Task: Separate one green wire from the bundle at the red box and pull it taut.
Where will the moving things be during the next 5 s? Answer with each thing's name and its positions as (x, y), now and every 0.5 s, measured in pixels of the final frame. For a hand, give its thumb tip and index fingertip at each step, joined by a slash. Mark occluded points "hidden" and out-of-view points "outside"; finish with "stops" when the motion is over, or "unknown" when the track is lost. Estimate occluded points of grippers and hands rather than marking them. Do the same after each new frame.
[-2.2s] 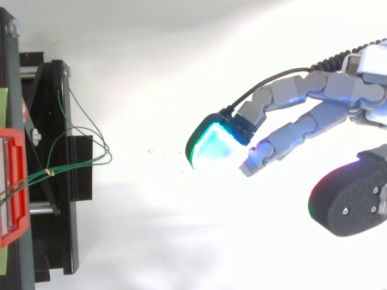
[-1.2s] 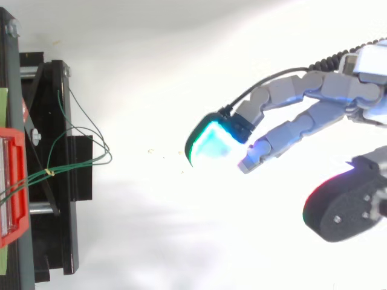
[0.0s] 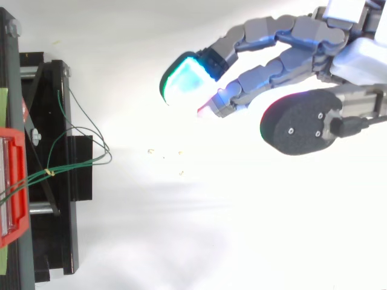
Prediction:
single green wire: (85, 162) (85, 162) (85, 162) (85, 162) (85, 162) (85, 162) (85, 162) (79, 175) (75, 187) (80, 184) (85, 186)
green wire bundle with yellow tie: (76, 166) (76, 166) (76, 166) (76, 166) (76, 166) (76, 166) (76, 166) (72, 177) (69, 189) (74, 187) (79, 188)
five-fingered robot hand: (258, 124)/(178, 111) (245, 116)/(168, 101) (229, 105)/(158, 88) (212, 91)/(150, 75) (195, 77)/(141, 61) (164, 89)/(124, 71) (139, 105)/(105, 86) (119, 165)/(84, 136) (101, 222)/(65, 184) (91, 224)/(59, 192) (82, 230)/(59, 200)

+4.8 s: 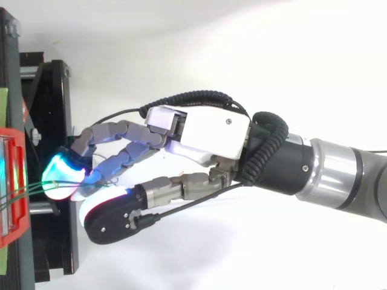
single green wire: (83, 183) (86, 190) (93, 192) (101, 194) (106, 200) (107, 198) (107, 197) (108, 195) (108, 193) (108, 193) (108, 204)
green wire bundle with yellow tie: (77, 185) (82, 192) (88, 194) (96, 197) (100, 204) (102, 202) (102, 201) (102, 199) (102, 198) (104, 199) (108, 210)
five-fingered robot hand: (84, 226)/(56, 196) (80, 236)/(65, 207) (81, 240)/(73, 210) (80, 241)/(76, 217) (74, 243)/(75, 227) (67, 232)/(79, 227) (65, 231)/(77, 225) (63, 223)/(77, 223) (61, 214)/(77, 220) (60, 211)/(77, 219) (67, 228)/(80, 221)

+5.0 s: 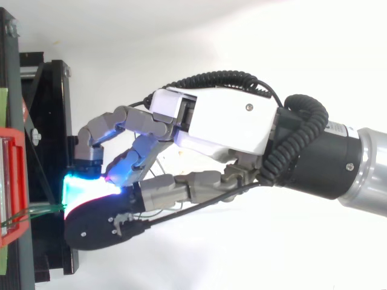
single green wire: (108, 204) (108, 203) (109, 201) (112, 201) (113, 200) (112, 195) (110, 190) (110, 186) (110, 184) (109, 182) (109, 177)
green wire bundle with yellow tie: (108, 210) (107, 208) (105, 205) (109, 207) (110, 207) (109, 203) (108, 197) (107, 194) (107, 192) (106, 187) (106, 185)
five-fingered robot hand: (67, 228)/(80, 221) (71, 234)/(82, 222) (75, 240)/(85, 224) (76, 243)/(86, 224) (80, 247)/(88, 222) (76, 240)/(85, 221) (70, 229)/(82, 221) (65, 226)/(79, 219) (61, 225)/(76, 218) (61, 232)/(74, 216) (56, 217)/(80, 214)

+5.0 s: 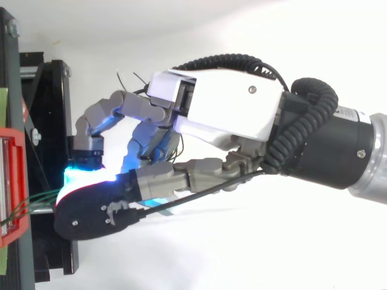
single green wire: (109, 177) (110, 173) (103, 159) (104, 153) (103, 154) (102, 158) (101, 157) (100, 147) (97, 156) (99, 156) (97, 147)
green wire bundle with yellow tie: (106, 185) (107, 182) (102, 166) (102, 161) (102, 159) (101, 166) (101, 166) (99, 159) (99, 166) (104, 185) (101, 174)
five-fingered robot hand: (56, 217)/(80, 214) (58, 217)/(79, 211) (46, 190)/(73, 197) (51, 198)/(71, 193) (58, 204)/(73, 193) (54, 200)/(71, 196) (63, 215)/(70, 195) (38, 184)/(60, 188) (37, 190)/(60, 193) (63, 219)/(69, 195) (60, 197)/(68, 185)

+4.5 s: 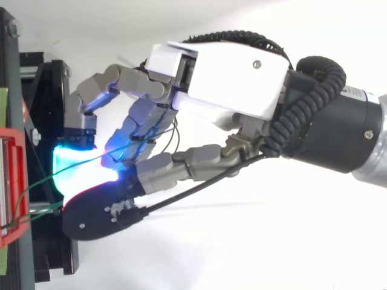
single green wire: (99, 156) (97, 147) (94, 137) (92, 129) (91, 125) (89, 121) (89, 123) (89, 129) (90, 136) (93, 140) (94, 144)
green wire bundle with yellow tie: (104, 185) (101, 174) (97, 163) (94, 153) (93, 150) (92, 146) (92, 146) (92, 149) (94, 153) (95, 156) (91, 176)
five-fingered robot hand: (63, 219)/(69, 195) (60, 197)/(68, 185) (56, 175)/(67, 176) (53, 155)/(66, 167) (48, 145)/(65, 163) (44, 134)/(63, 158) (43, 137)/(63, 158) (46, 148)/(62, 161) (49, 155)/(65, 166) (55, 154)/(75, 166) (63, 159)/(77, 167)

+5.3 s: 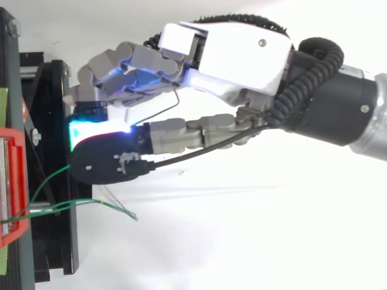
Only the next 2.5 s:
single green wire: (97, 148) (115, 152) (119, 188) (121, 211) (122, 215) (122, 215)
green wire bundle with yellow tie: (86, 202) (80, 182) (91, 216) (97, 236) stops
five-fingered robot hand: (71, 161)/(85, 168) (112, 150)/(126, 156) (123, 189)/(131, 189) (130, 214)/(133, 210) (130, 218)/(133, 214) (130, 219)/(133, 214)

